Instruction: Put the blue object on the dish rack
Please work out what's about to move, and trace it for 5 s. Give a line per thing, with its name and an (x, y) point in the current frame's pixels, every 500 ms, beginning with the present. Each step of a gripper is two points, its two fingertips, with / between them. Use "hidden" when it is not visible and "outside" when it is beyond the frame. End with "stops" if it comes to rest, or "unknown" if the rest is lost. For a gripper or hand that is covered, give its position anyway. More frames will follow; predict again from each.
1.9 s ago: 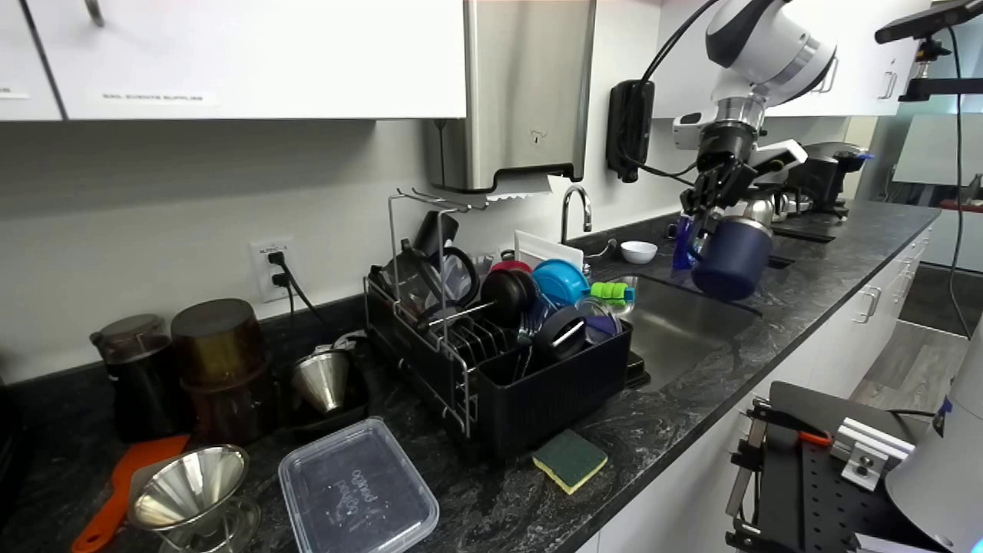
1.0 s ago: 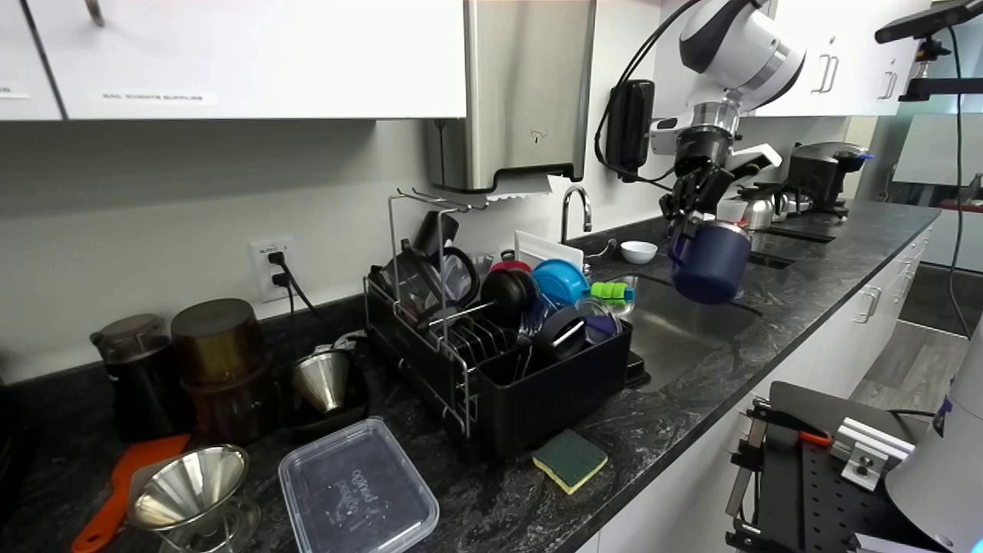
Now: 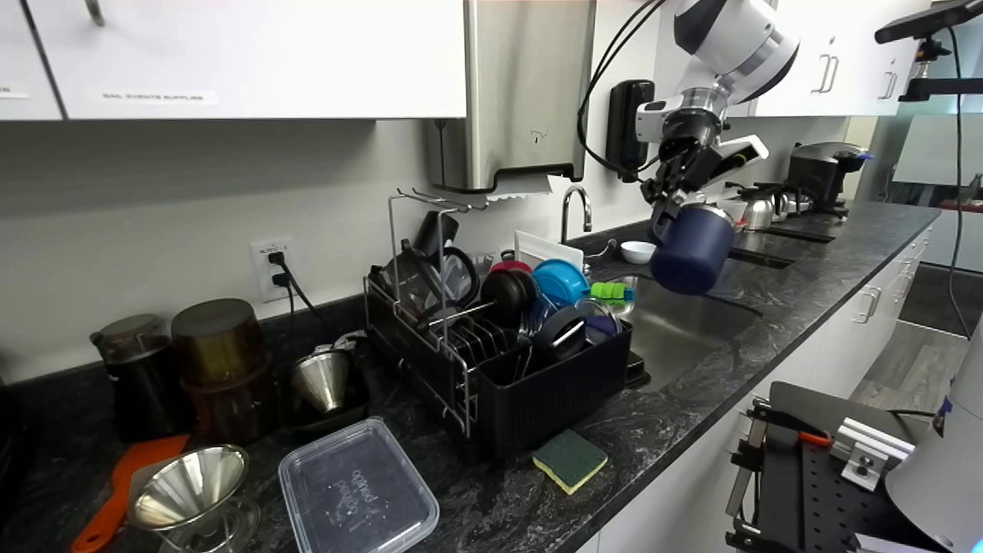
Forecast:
dark blue mug: (691, 249) (675, 223) (634, 226) (593, 241) (577, 250) (552, 234) (543, 242) (532, 241) (522, 240) (513, 238) (506, 234)
gripper: (659, 223)/(668, 219) (645, 190)/(655, 185) (610, 188)/(621, 184) (572, 203)/(582, 200) (558, 208)/(568, 206) (538, 191)/(546, 189) (529, 199)/(537, 197) (523, 203)/(531, 201) (510, 198)/(517, 197) (502, 195)/(509, 195) (500, 194)/(506, 195)

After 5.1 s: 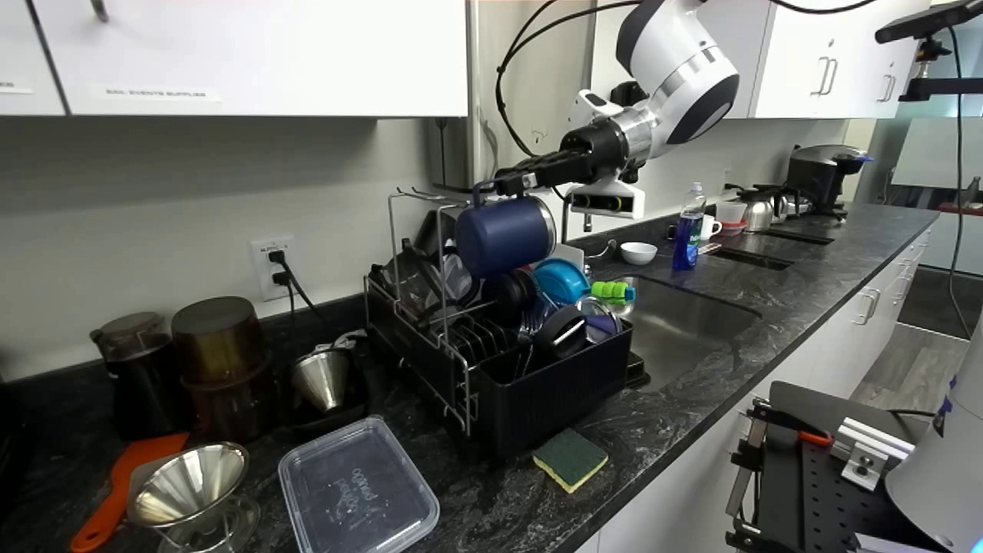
dark blue mug: (504, 233) (505, 243) (507, 252) (507, 253) (506, 253) (500, 255) (494, 256) stops
gripper: (500, 194)/(506, 195) (501, 205)/(508, 206) (502, 216)/(508, 217) (501, 214)/(507, 215) (499, 214)/(506, 215) (500, 217)/(507, 218) (494, 212)/(519, 216) (504, 214)/(543, 217) (538, 190)/(582, 189) (579, 168)/(621, 170) (608, 162)/(643, 165)

